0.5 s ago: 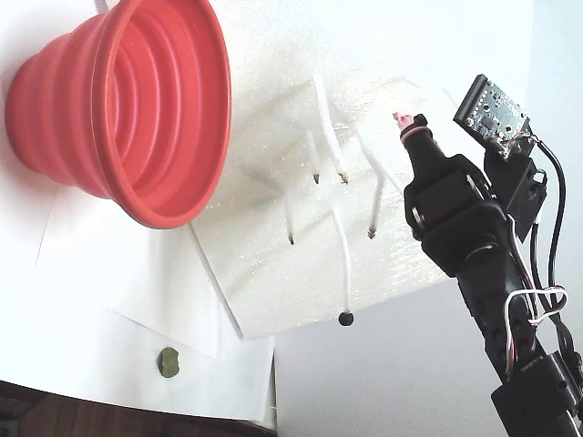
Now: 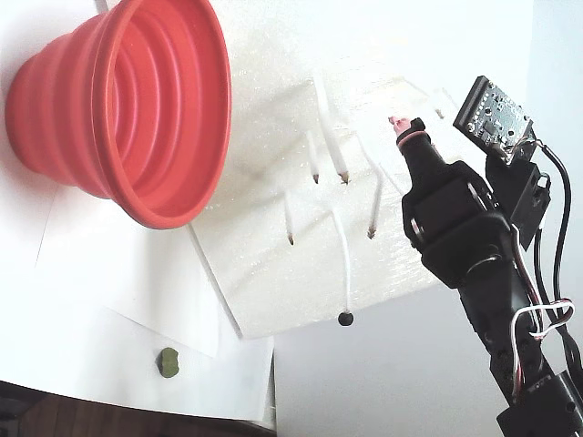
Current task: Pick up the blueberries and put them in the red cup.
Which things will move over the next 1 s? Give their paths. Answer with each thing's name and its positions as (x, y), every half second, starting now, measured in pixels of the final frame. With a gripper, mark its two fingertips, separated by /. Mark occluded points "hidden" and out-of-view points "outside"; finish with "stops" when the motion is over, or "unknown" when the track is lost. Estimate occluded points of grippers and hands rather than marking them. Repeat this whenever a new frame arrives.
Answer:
black robot gripper: (391, 118)/(400, 119) (382, 112)/(393, 113) (362, 110)/(374, 111)

